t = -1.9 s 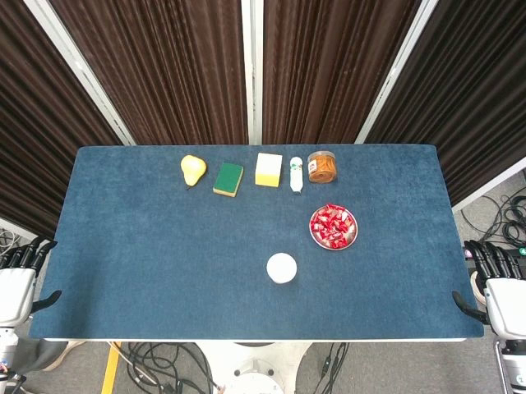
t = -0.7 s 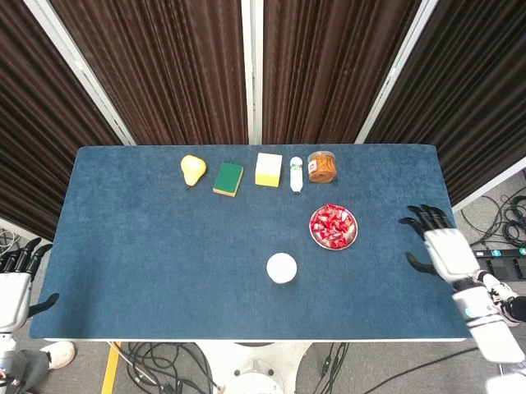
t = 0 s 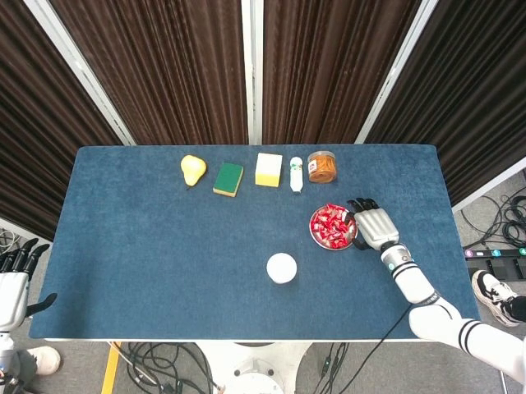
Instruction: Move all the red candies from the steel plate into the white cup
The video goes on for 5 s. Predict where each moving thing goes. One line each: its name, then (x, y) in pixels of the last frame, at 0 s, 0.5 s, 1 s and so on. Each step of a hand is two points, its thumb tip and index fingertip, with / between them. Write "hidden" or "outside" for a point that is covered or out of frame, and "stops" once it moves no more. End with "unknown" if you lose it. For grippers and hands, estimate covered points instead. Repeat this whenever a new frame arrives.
red wrapped candy: (338, 235) (338, 235) (338, 235) (340, 231) (305, 247) (286, 265) (283, 268) stops
left robot hand: (56, 295)/(48, 245) (53, 296)/(46, 247) (51, 297)/(43, 248) (48, 296)/(39, 248) (48, 296)/(39, 247) (46, 298)/(37, 248) (47, 297)/(38, 249) (46, 297)/(37, 248) (51, 296)/(43, 247) stops
right robot hand: (353, 239)/(346, 220) (345, 240)/(338, 225) (341, 240)/(337, 228) (339, 236)/(337, 228) (313, 249)/(310, 242) (294, 267)/(291, 260) (291, 268)/(284, 260) (299, 258)/(280, 230) (339, 236)/(324, 208) (341, 243)/(335, 230) (338, 246)/(331, 232)

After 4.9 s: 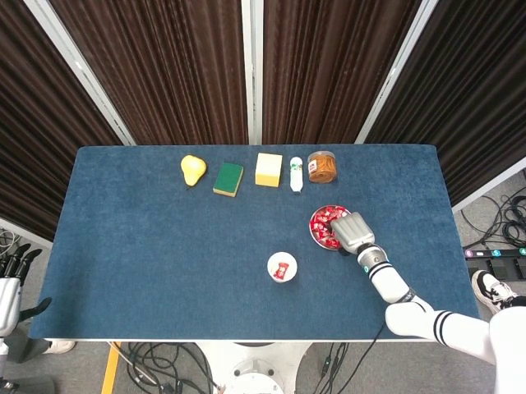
red wrapped candy: (332, 243) (332, 243) (324, 240) (294, 258) (278, 267) stops
red wrapped candy: (325, 233) (325, 233) (325, 233) (325, 233) (325, 233) (325, 233) (325, 233) (323, 233) (322, 232) (309, 236) (291, 255)
left robot hand: (50, 299)/(41, 250) (49, 299)/(40, 250) (49, 297)/(40, 248) (48, 297)/(39, 249) (49, 298)/(40, 249) (48, 298)/(39, 250) (46, 299)/(36, 250) (44, 300)/(33, 251) stops
right robot hand: (339, 246)/(331, 231) (336, 246)/(331, 236) (327, 244)/(322, 235) (298, 259)/(293, 252) (289, 266)/(274, 248) (321, 245)/(309, 224) (330, 239)/(321, 222) (329, 238)/(323, 226) (327, 236)/(324, 228) (314, 240)/(312, 235) (297, 256)/(294, 251)

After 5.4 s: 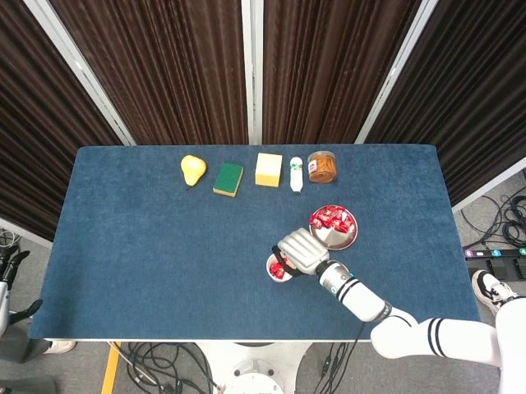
red wrapped candy: (316, 222) (316, 222) (316, 222) (316, 222) (316, 223) (315, 224) (292, 248) (280, 263) stops
right robot hand: (286, 268)/(283, 263) (288, 264)/(273, 245) (313, 236)/(304, 217) (322, 230)/(316, 213) (321, 229)/(316, 216) (319, 227)/(316, 219) (296, 250)/(292, 244) (286, 263)/(275, 250) (316, 244)/(305, 226) (333, 233)/(326, 215) (328, 233)/(321, 218)

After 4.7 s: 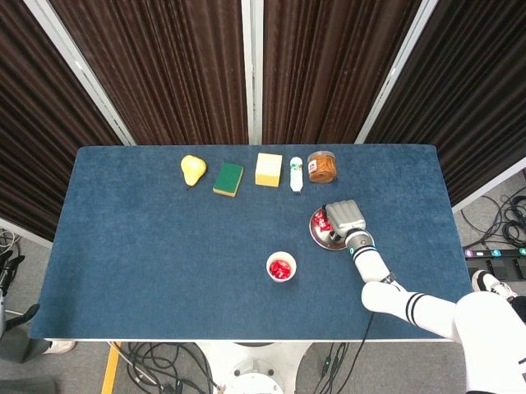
red wrapped candy: (325, 226) (319, 226) (317, 228) (313, 228) (284, 257) (281, 265) stops
red wrapped candy: hidden hidden hidden hidden (337, 224) (337, 224) (337, 224) (337, 224) (335, 224) (323, 226) (290, 244)
left robot hand: (38, 305)/(24, 256) (37, 305)/(23, 258) (37, 306)/(22, 259) (39, 304)/(25, 256) (47, 303)/(36, 254) (52, 303)/(42, 256) (54, 302)/(46, 255) (55, 302)/(46, 254) (53, 303)/(45, 255) stops
right robot hand: (331, 234)/(325, 217) (326, 233)/(319, 219) (322, 232)/(318, 222) (315, 232)/(311, 222) (288, 262)/(281, 254) (286, 264)/(275, 252) (318, 245)/(308, 228) (344, 233)/(336, 215) (341, 231)/(335, 218) (325, 231)/(320, 221) (292, 250)/(286, 242)

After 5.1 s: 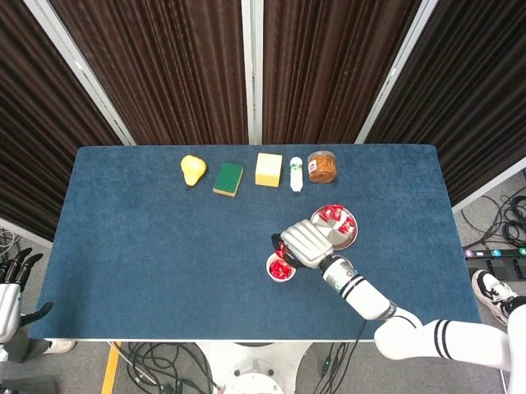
red wrapped candy: (281, 250) (279, 265) stops
red wrapped candy: (336, 213) (336, 213) hidden (336, 213) (335, 214) (334, 216) (333, 217) (330, 219) (328, 220) (323, 222) (288, 254)
red wrapped candy: (325, 214) (325, 214) hidden (325, 214) (324, 215) (320, 219) stops
right robot hand: (284, 256)/(277, 249) (283, 265)/(273, 258) (316, 233)/(307, 216) (352, 222)/(346, 206) (343, 223)/(338, 208) (339, 225)/(334, 211) (340, 225)/(334, 212) (337, 225)/(333, 213) (334, 225)/(330, 214) (325, 226)/(322, 217) (293, 259)/(285, 250)

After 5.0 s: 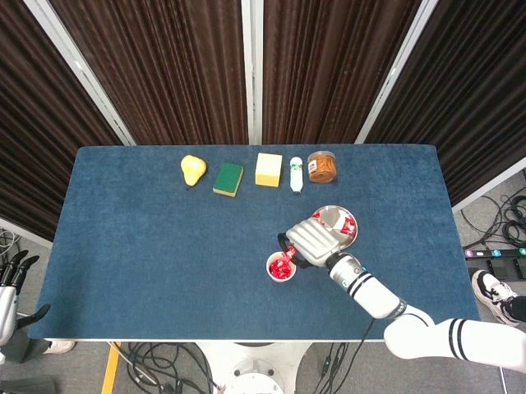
red wrapped candy: (288, 254) (279, 268) stops
red wrapped candy: (317, 221) (317, 221) hidden (317, 221) (317, 221) (316, 222) (315, 225) (302, 229) (284, 253) (279, 260) (277, 262)
right robot hand: (293, 259)/(285, 250) (283, 271)/(275, 264) (303, 247)/(292, 234) (338, 231)/(330, 216) (331, 228)/(325, 215) (318, 227)/(313, 217) (317, 229)/(313, 221) (303, 233)/(298, 224) (285, 257)/(278, 249) (283, 263)/(276, 255) (284, 263)/(274, 250)

